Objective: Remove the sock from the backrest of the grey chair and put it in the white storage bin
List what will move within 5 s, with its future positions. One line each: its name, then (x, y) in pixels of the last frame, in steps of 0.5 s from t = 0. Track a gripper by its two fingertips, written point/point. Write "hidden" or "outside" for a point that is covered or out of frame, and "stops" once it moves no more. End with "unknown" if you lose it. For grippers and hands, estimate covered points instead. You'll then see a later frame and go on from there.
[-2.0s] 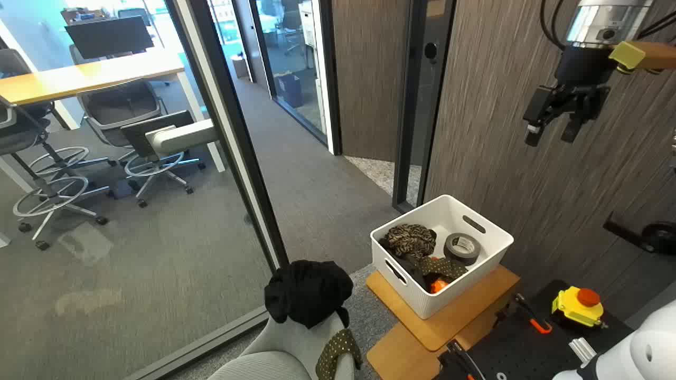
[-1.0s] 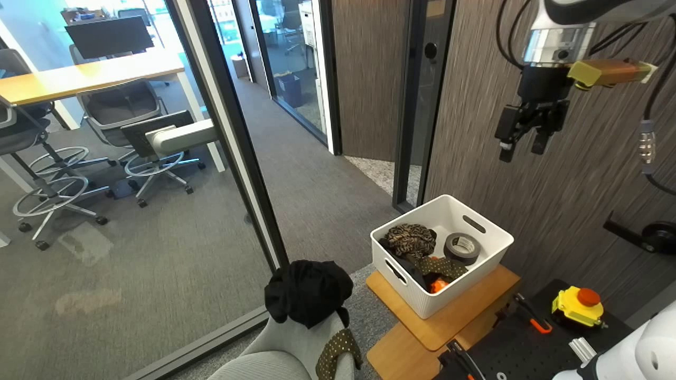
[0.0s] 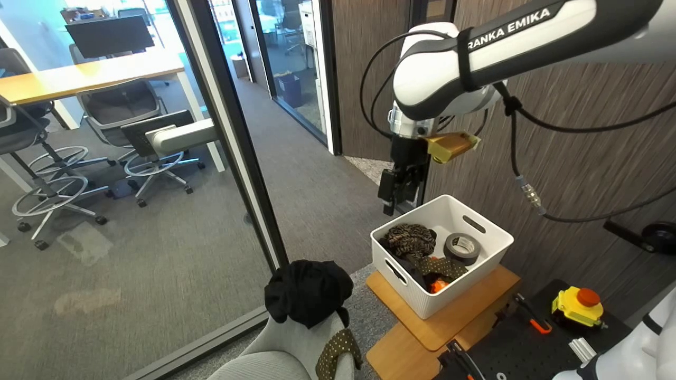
gripper: (410, 200)/(390, 213) (399, 217)/(393, 235) (376, 214)/(376, 237) (360, 230)/(360, 252) (346, 254)/(347, 277) (350, 277)/(353, 301) (355, 301)/(361, 326) (354, 328)/(360, 357) (342, 325)/(345, 354) (341, 320)/(345, 349) (342, 319)/(348, 349)

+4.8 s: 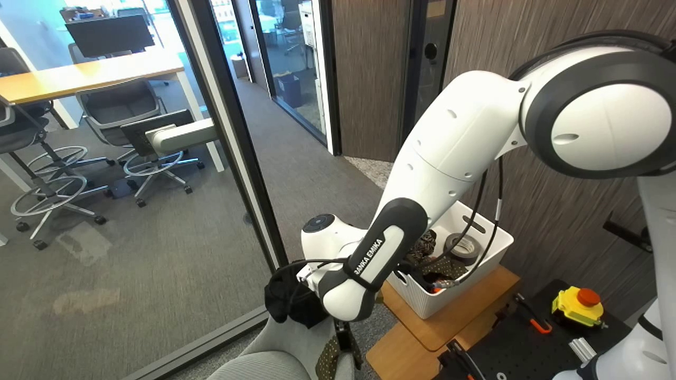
olive polka-dot sock: (338, 353) (338, 353) (339, 352) (341, 345) (351, 315) (370, 262) (394, 207) (419, 207) (444, 208) (456, 222) (454, 231)
gripper: (342, 319)/(347, 349) (344, 319)/(350, 346) (350, 330)/(353, 340) (356, 328)/(357, 331) (368, 288)/(368, 290) (386, 233)/(386, 235) (408, 188)/(407, 189) (448, 182)/(447, 183) (467, 192)/(465, 192) (474, 208)/(472, 209) (471, 222)/(469, 223)

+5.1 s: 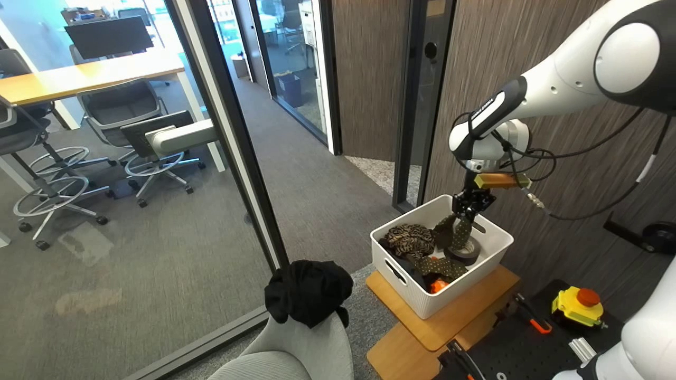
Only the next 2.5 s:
olive polka-dot sock: (453, 232) (450, 244) stops
gripper: (471, 222)/(468, 223) (472, 220)/(461, 220) (479, 207)/(454, 208) (484, 186)/(457, 193) (498, 182)/(470, 195) (511, 188)/(484, 204)

